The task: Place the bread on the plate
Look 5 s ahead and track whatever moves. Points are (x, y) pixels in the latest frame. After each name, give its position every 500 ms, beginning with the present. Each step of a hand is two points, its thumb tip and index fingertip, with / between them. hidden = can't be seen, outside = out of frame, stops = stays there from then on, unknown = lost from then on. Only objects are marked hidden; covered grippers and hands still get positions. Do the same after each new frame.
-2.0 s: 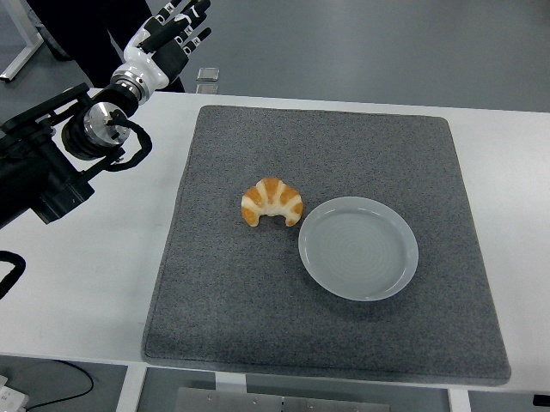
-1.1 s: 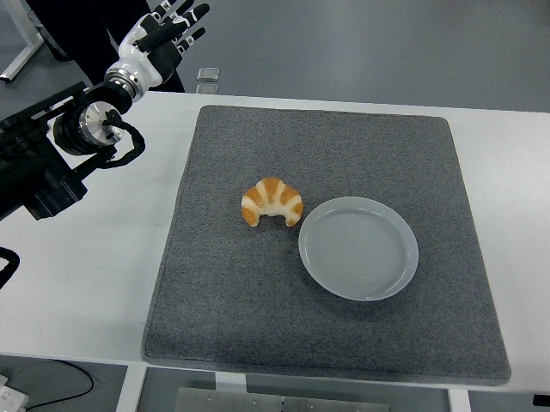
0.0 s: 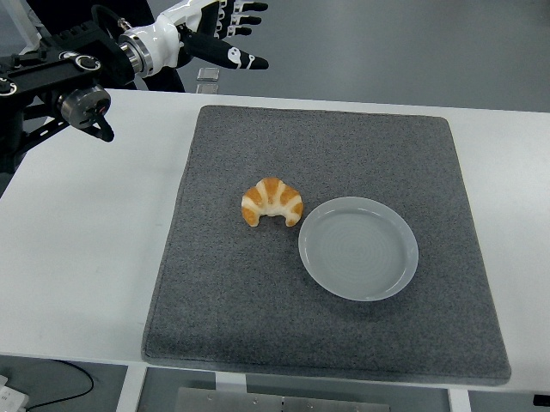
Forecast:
croissant: (272, 201) (272, 201) (272, 201) (272, 201) (272, 201) (272, 201) (272, 201) (270, 205) (268, 210) (269, 200) (281, 154)
five-fingered robot hand: (268, 64)/(265, 0) (245, 94)/(262, 21) (257, 180)/(289, 112) (271, 198)/(306, 136) (271, 206)/(305, 153) (259, 222)/(292, 170) (270, 224)/(301, 178) (276, 222)/(300, 191) (276, 220)/(295, 200) (278, 210)/(296, 190) (290, 164)/(310, 143)

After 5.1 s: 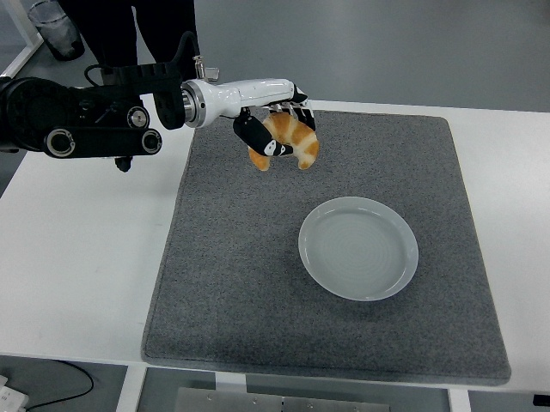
croissant: (284, 140) (304, 116) (360, 142) (391, 193) (374, 222) (360, 240) (357, 244) (358, 241) (363, 234) stops
five-fingered robot hand: (293, 150)/(315, 129) (312, 128)/(336, 105) (368, 154)/(397, 135) (399, 204)/(428, 188) (381, 233)/(408, 220) (366, 249)/(392, 239) (363, 254)/(389, 242) (363, 252)/(392, 237) (361, 256)/(414, 218) (373, 213)/(421, 152) (391, 131)/(417, 51)

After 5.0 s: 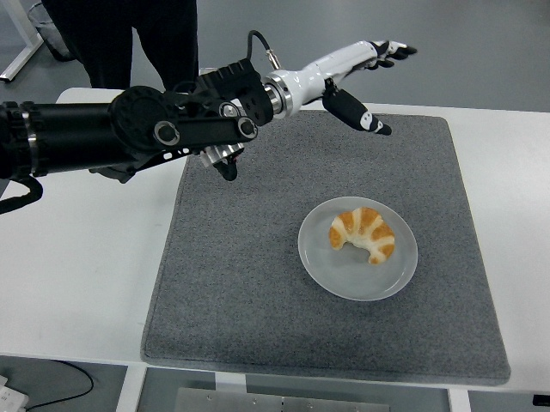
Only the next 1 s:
five-fingered robot hand: (391, 131)/(417, 51) (300, 56)/(289, 0) (216, 12)/(180, 0)

